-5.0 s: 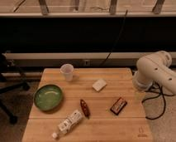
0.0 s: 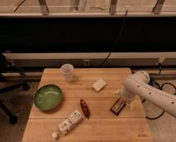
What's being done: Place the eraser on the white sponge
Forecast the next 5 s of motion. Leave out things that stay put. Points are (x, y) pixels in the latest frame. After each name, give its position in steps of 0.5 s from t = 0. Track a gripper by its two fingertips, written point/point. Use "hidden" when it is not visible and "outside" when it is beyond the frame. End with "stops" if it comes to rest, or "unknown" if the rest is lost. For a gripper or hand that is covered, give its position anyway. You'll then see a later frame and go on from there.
robot's right gripper: (129, 109)/(113, 96) (128, 109)/(112, 96) (127, 109)/(112, 97) (127, 110)/(111, 97) (126, 110)/(111, 97) (126, 110)/(110, 97) (126, 110)/(110, 98) (126, 110)/(110, 98) (126, 111)/(110, 99) (124, 110)/(112, 101) (120, 106)/(117, 104)

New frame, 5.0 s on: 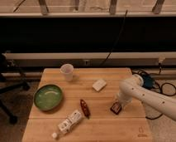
black eraser with orange label: (119, 105) (117, 103) (115, 100) (114, 98) (112, 96) (110, 93) (109, 91) (107, 88) (105, 86) (104, 83) (102, 81)
robot's right gripper: (120, 106)/(117, 104) (119, 103)/(118, 103) (118, 101)/(117, 101) (118, 99)/(117, 98) (117, 96)/(116, 95) (115, 93)/(114, 92) (111, 89)/(110, 89) (108, 86)/(106, 86) (104, 83)/(103, 83) (102, 81)/(101, 81) (102, 80)/(101, 80)

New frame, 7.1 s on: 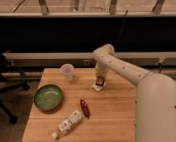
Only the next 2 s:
robot's right gripper: (101, 79)/(99, 78) (104, 80)/(96, 78) (108, 81)/(92, 77) (108, 81)/(92, 77) (108, 79)/(92, 75)

